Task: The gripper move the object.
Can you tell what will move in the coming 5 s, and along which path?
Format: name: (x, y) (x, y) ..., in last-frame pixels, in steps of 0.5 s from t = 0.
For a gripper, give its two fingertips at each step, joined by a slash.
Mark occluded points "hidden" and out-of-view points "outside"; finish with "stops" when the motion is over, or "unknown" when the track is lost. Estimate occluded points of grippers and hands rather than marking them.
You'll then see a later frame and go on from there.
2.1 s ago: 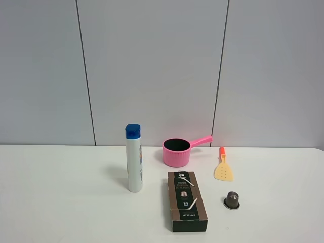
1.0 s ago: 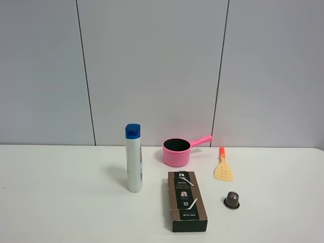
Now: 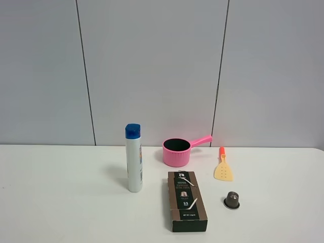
black robot gripper: outside outside (54, 110)/(54, 109) (93, 128)/(93, 127) (117, 150)/(117, 149) (139, 163)/(138, 161) (149, 163)/(146, 161) (149, 154)/(145, 151) (151, 151)/(141, 147) (153, 153)/(137, 148) (159, 150)/(132, 145)

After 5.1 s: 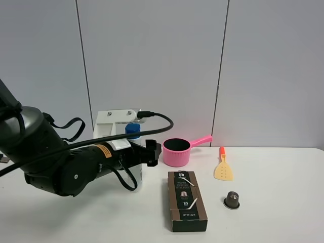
white shampoo bottle with blue cap: (134, 157) (134, 157) (135, 157) (136, 157) (138, 158) (143, 159) (145, 147) (153, 116) (186, 78) (232, 64) (251, 99)
black robot gripper: (160, 149)/(131, 144) (161, 151)/(129, 146) (162, 155)/(130, 147) (159, 159)/(134, 149) (157, 155)/(139, 149) (164, 155)/(147, 150) (168, 145)/(153, 141) (179, 117)/(168, 115) (217, 81)/(206, 82) (267, 68)/(255, 69) (283, 99)/(270, 98)

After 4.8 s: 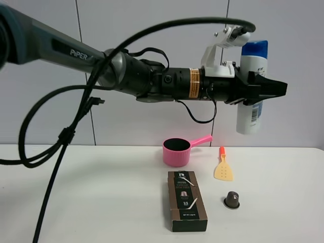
white shampoo bottle with blue cap: (252, 88) (248, 123) (244, 134) (243, 145) (239, 151) (237, 154) (236, 158) (235, 159) stops
black robot gripper: (287, 90)/(273, 90) (276, 119)/(264, 117) (269, 130)/(257, 127) (268, 144)/(255, 138) (263, 148)/(251, 143) (260, 151)/(247, 145) (258, 154)/(246, 148) (260, 157)/(244, 147) (262, 159)/(242, 146) (267, 146)/(245, 132) (274, 127)/(250, 114)

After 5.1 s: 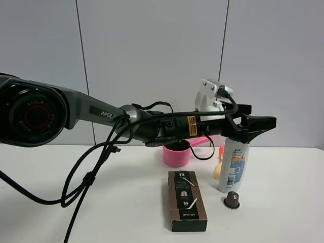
black robot gripper: (276, 123)/(251, 109) (255, 74)/(234, 69) (217, 3)/(204, 5) outside outside outside outside outside outside outside outside

